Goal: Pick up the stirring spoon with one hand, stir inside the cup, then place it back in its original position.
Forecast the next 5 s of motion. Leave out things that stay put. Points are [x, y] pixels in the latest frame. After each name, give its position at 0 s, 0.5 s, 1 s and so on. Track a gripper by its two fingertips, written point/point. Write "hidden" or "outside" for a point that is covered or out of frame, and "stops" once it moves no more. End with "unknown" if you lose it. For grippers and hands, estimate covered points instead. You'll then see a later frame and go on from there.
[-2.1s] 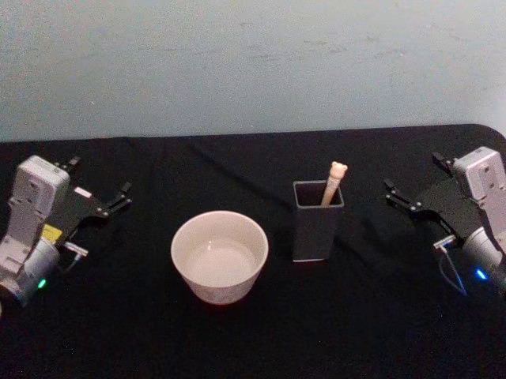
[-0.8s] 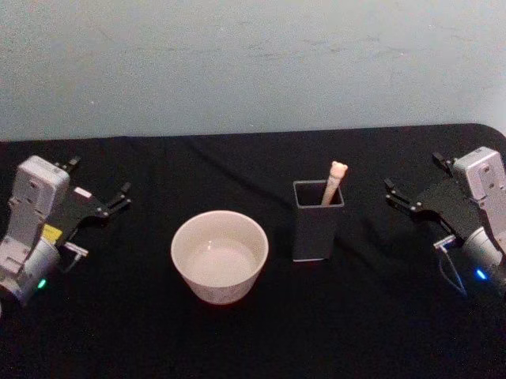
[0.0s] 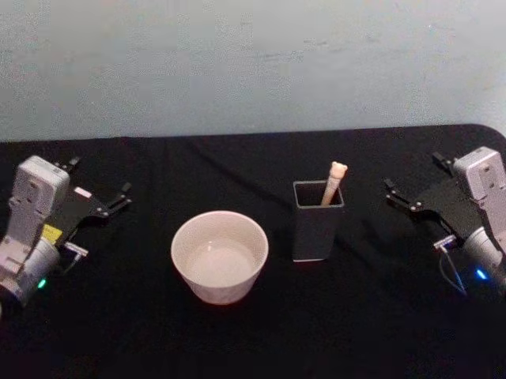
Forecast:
metal spoon with cream bear handle: [324, 208] [324, 208] [324, 208] [324, 208] [324, 208] [324, 208] [324, 208] [324, 208] [325, 207] [327, 195] [328, 157]
robot's right gripper: [391, 183]/[436, 158] [388, 180]/[432, 156] [362, 193]/[400, 165] [331, 189]/[366, 161] [319, 182]/[353, 159] [319, 181]/[352, 159] [321, 179]/[349, 160] [329, 174]/[341, 165] [332, 173]/[340, 168] [335, 162]/[342, 157] [346, 114]/[355, 109]

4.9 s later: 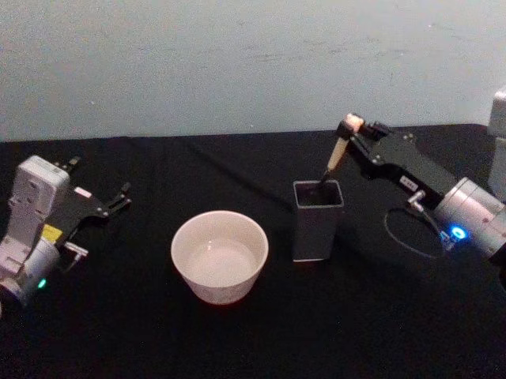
metal spoon with cream bear handle: [330, 165] [312, 138] [257, 167] [223, 227] [209, 234] [216, 215] [235, 217] [231, 239] [213, 243] [221, 226] [231, 227]
robot's right gripper: [345, 126]/[353, 121] [332, 87]/[340, 82] [264, 129]/[271, 121] [219, 194]/[225, 184] [202, 202]/[208, 192] [209, 180]/[216, 171] [233, 181]/[240, 172] [225, 211]/[232, 201] [201, 213]/[207, 203] [206, 190]/[213, 181] [231, 195]/[237, 186]

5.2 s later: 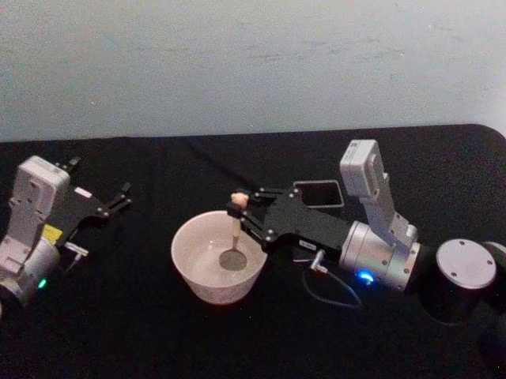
metal spoon with cream bear handle: [236, 232] [223, 227] [211, 222] [229, 213] [245, 194] [268, 169] [295, 163] [322, 157] [329, 170] [323, 195] [322, 204]
robot's right gripper: [232, 205]/[239, 196] [210, 220]/[216, 210] [205, 196]/[212, 187] [226, 191]/[233, 182] [245, 163]/[253, 156] [283, 119]/[291, 114] [335, 94]/[344, 90] [356, 105]/[365, 101] [342, 134]/[351, 130] [331, 160]/[340, 156] [331, 169]/[339, 166]

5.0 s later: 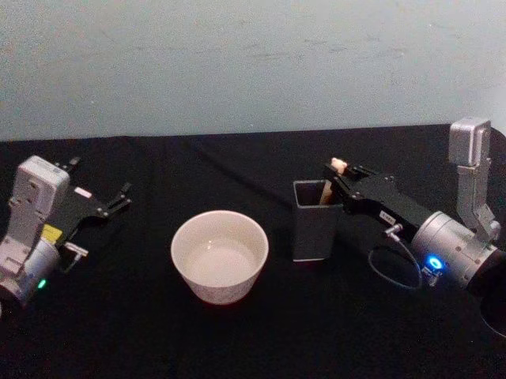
robot's right gripper: [331, 169]/[339, 166] [331, 170]/[339, 167] [326, 171]/[342, 164] [317, 175]/[350, 160] [324, 149]/[364, 133] [384, 144]/[434, 128] [383, 190]/[429, 177] stops

